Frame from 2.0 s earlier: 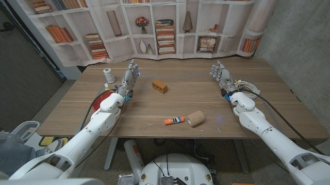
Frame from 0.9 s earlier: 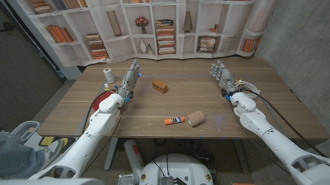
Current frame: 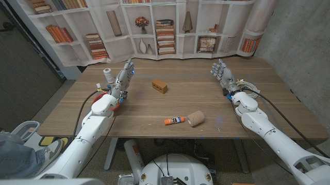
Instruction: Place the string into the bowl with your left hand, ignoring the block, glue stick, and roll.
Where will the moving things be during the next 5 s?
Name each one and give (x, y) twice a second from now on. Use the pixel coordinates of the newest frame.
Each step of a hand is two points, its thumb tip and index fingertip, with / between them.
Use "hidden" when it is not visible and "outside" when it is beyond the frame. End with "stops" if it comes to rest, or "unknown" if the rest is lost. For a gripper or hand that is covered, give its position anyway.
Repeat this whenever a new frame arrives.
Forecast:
left robot hand: (130, 59)/(133, 63) (126, 60)/(128, 64) (120, 61)/(122, 63) (116, 60)/(117, 62) (113, 59)/(110, 60) (109, 58)/(105, 59) (108, 58)/(102, 58) (108, 58)/(100, 56) (109, 59)/(99, 56) (110, 61)/(98, 56) (110, 64)/(98, 57)

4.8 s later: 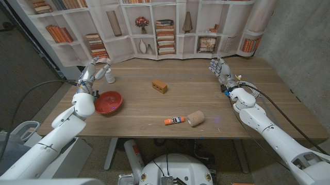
left robot hand: (110, 63)/(98, 57) (111, 65)/(98, 57) (111, 66)/(98, 57) (111, 67)/(97, 57) (111, 67)/(98, 56) (112, 67)/(98, 56) (112, 67)/(98, 55) (114, 67)/(101, 56) (115, 68)/(104, 57) (116, 70)/(106, 59) (118, 72)/(108, 61)

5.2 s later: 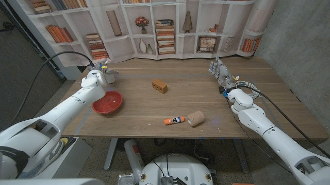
left robot hand: (118, 73)/(109, 62) (118, 76)/(110, 65) (115, 76)/(111, 67) (114, 76)/(111, 68) (113, 75)/(110, 69) (113, 75)/(111, 69) (115, 72)/(113, 66) (115, 74)/(115, 67) (115, 75)/(116, 67) (114, 76)/(114, 67) (113, 77)/(112, 67)

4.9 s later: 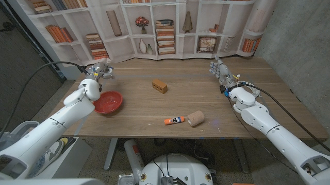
white string spool: (109, 72) (109, 73) (109, 74) (110, 77) (110, 79) (110, 82) (110, 84) (110, 86) (110, 88) (109, 91) (108, 94)
left robot hand: (113, 77)/(112, 67) (112, 77)/(112, 68) (111, 78)/(112, 69) (111, 79)/(113, 70) (112, 81)/(114, 72) (112, 84)/(114, 75) (112, 86)/(114, 76) (111, 87)/(113, 78) (110, 90)/(112, 80) (109, 92)/(111, 83) (107, 94)/(110, 85)

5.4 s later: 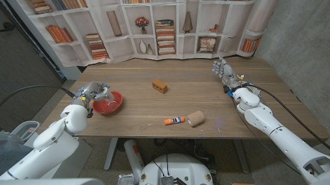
white string spool: (107, 96) (109, 99) (109, 102) (108, 103) (109, 102) (110, 101) stops
left robot hand: (106, 96)/(109, 86) (108, 99)/(110, 90) (108, 102)/(111, 92) (107, 103)/(110, 94) (108, 103)/(110, 93) (108, 102)/(110, 93) (109, 101)/(109, 92) (110, 99)/(109, 90) (113, 97)/(109, 88) (116, 95)/(109, 86) (116, 91)/(107, 82)

